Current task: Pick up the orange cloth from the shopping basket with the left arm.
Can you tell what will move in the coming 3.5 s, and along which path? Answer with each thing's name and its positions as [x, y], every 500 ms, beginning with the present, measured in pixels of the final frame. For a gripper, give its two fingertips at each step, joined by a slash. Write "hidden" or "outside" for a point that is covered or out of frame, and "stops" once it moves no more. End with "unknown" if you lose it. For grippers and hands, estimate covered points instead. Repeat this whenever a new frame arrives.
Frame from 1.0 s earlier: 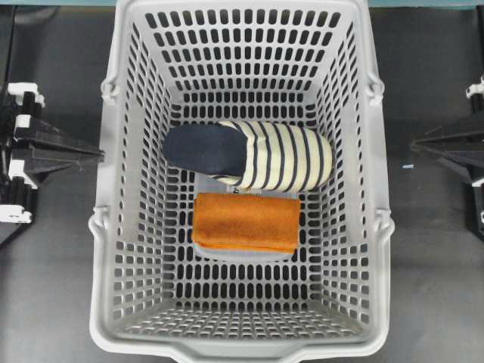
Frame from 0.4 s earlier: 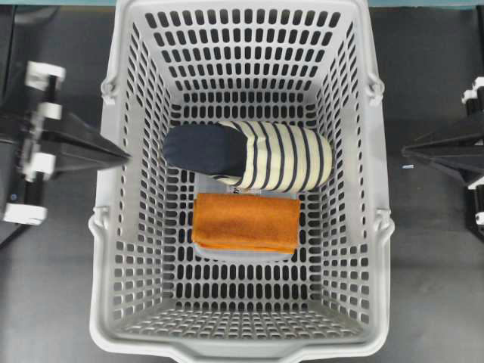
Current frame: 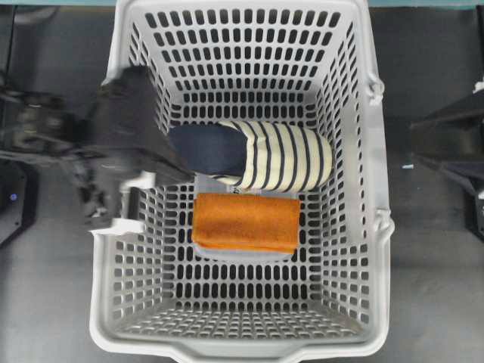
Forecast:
orange cloth: [246, 222] [246, 222] [246, 222] [245, 224] [248, 216] [244, 194] stops
robot's left gripper: [201, 170]/[201, 177] [247, 162]/[244, 222] [260, 195]/[256, 248] [257, 209]/[255, 238] [263, 203]/[262, 216] [254, 177]/[253, 193] stops
robot's right gripper: [430, 161]/[427, 114] [431, 169]/[429, 104] [430, 166]/[429, 102] [429, 166]/[428, 103] [430, 165]/[429, 102] [430, 164]/[429, 101] [430, 164]/[429, 101] [434, 162]/[433, 99]

